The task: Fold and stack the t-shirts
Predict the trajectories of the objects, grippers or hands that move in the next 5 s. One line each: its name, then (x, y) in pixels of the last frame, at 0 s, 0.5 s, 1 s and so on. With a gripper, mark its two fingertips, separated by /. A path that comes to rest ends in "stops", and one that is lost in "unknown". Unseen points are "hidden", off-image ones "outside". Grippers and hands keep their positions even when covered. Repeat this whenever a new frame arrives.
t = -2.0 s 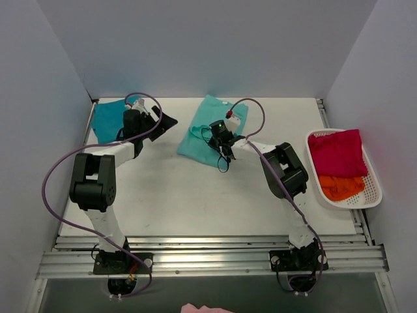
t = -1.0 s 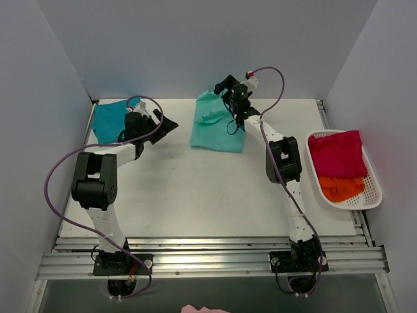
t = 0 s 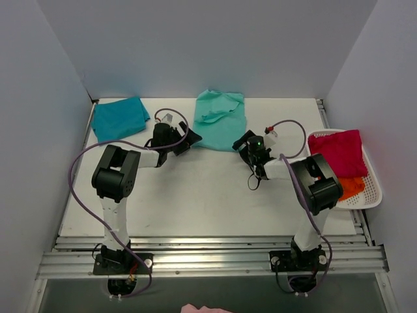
light turquoise t-shirt: (219, 122) (218, 122) (218, 125) (216, 143) (214, 155) (214, 154) (217, 150) (223, 137) stops
robot's left gripper: (189, 146)/(201, 138) (190, 143)/(199, 136) (194, 140)/(194, 140) (194, 154)/(194, 154) (190, 164)/(190, 164) (186, 154)/(187, 153) (186, 140)/(187, 139) (195, 111)/(197, 110) (178, 107)/(180, 105) (189, 133)/(201, 128) (193, 135)/(204, 131)
robot's right gripper: (236, 143)/(248, 154) (233, 149)/(234, 149) (234, 151)/(235, 151) (233, 162)/(234, 163) (242, 170)/(243, 171) (240, 162)/(241, 162) (243, 148)/(244, 149) (237, 106)/(251, 118) (246, 109)/(263, 122) (250, 132)/(267, 144) (253, 130)/(269, 143)

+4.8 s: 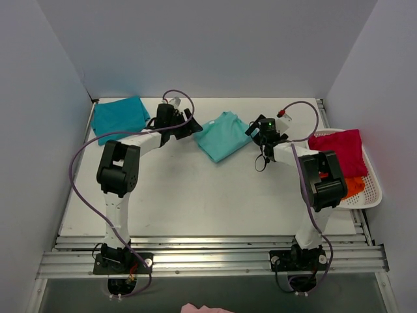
light turquoise t-shirt: (223, 136) (223, 136) (223, 136) (224, 134) (220, 129) (209, 120) (209, 120) (209, 120) (211, 119) (191, 115) (161, 112)
robot's left gripper: (191, 133)/(202, 129) (197, 138)/(207, 135) (203, 138)/(203, 138) (205, 132)/(205, 132) (203, 107)/(203, 107) (174, 109)/(185, 102) (165, 100)/(179, 93) (184, 150)/(194, 137) (197, 138)/(203, 123) (191, 114)/(191, 114) (147, 107)/(147, 107)
robot's right gripper: (251, 130)/(267, 143) (256, 130)/(272, 144) stops

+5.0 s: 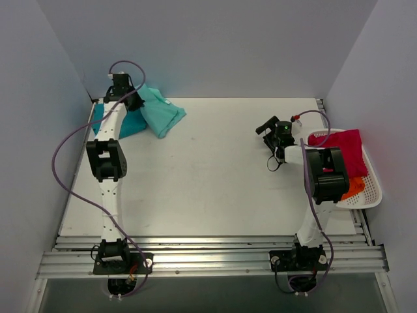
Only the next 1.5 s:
light turquoise t-shirt: (158, 112) (124, 111) stops
robot's left gripper: (143, 106)/(143, 106) (97, 112)/(109, 101) (75, 133)/(87, 118) (90, 120)/(106, 105)
robot's right gripper: (258, 129)/(270, 144) (253, 128)/(265, 142) (252, 127)/(264, 141) (249, 128)/(261, 141)

